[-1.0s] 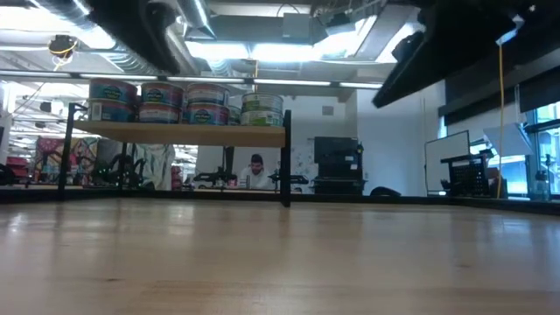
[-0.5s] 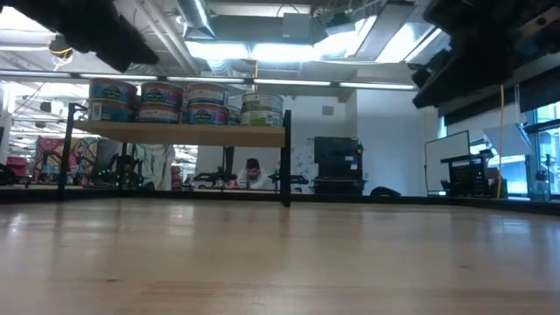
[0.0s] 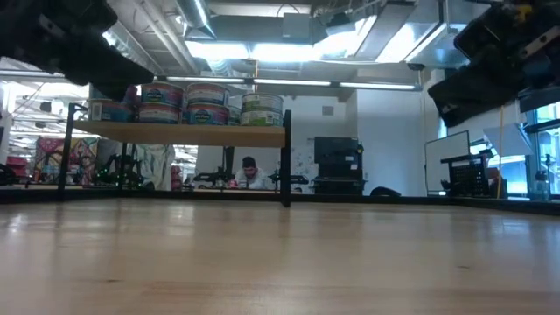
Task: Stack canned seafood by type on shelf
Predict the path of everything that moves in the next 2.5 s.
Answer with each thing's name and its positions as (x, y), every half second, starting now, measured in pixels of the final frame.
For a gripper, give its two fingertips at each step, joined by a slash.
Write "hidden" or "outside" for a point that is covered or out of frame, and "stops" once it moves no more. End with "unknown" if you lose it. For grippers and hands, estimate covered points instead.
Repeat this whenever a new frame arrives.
robot's left gripper: (153, 74)/(153, 74) (139, 76)/(139, 76) (135, 60)/(135, 60) stops
robot's right gripper: (435, 70)/(434, 71) (441, 78)/(440, 80) (450, 68)/(449, 70) stops

